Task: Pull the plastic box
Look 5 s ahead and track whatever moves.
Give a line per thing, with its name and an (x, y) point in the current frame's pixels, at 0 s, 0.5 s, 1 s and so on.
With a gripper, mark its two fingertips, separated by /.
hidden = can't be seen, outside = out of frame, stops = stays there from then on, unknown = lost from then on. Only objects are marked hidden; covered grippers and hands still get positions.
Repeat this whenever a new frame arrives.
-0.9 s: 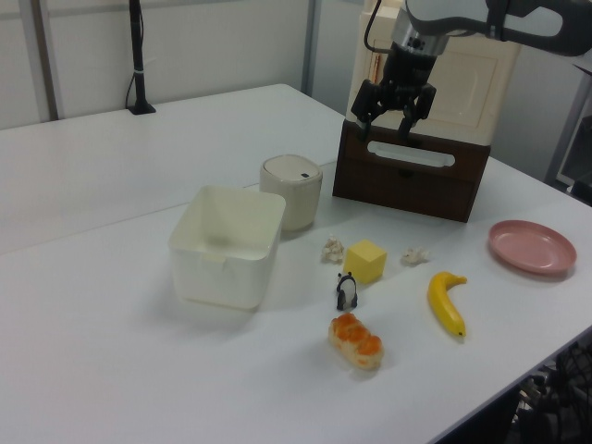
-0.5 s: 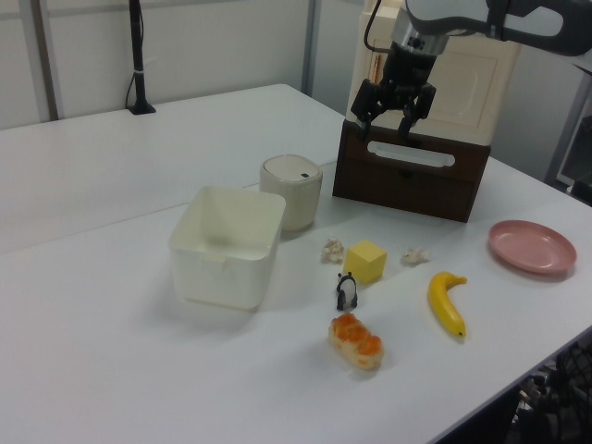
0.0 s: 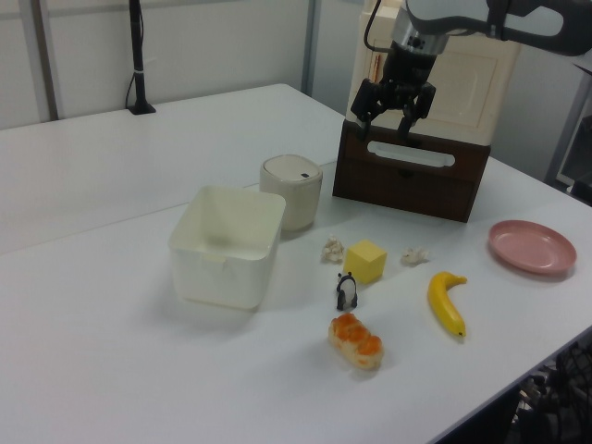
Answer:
white plastic box: (228, 246) (228, 246) (228, 246) (228, 246) (228, 246) (228, 246) (243, 249) (271, 253) (279, 253) stops
gripper: (399, 138)/(361, 139) (359, 144)/(329, 152) (287, 162)/(278, 185) (247, 187)/(235, 210) (247, 199)/(239, 224) (258, 228)/(251, 253) (283, 242)/(279, 266) (314, 236)/(312, 260) (320, 234)/(317, 258) (328, 186)/(304, 206) (409, 135)/(370, 143)

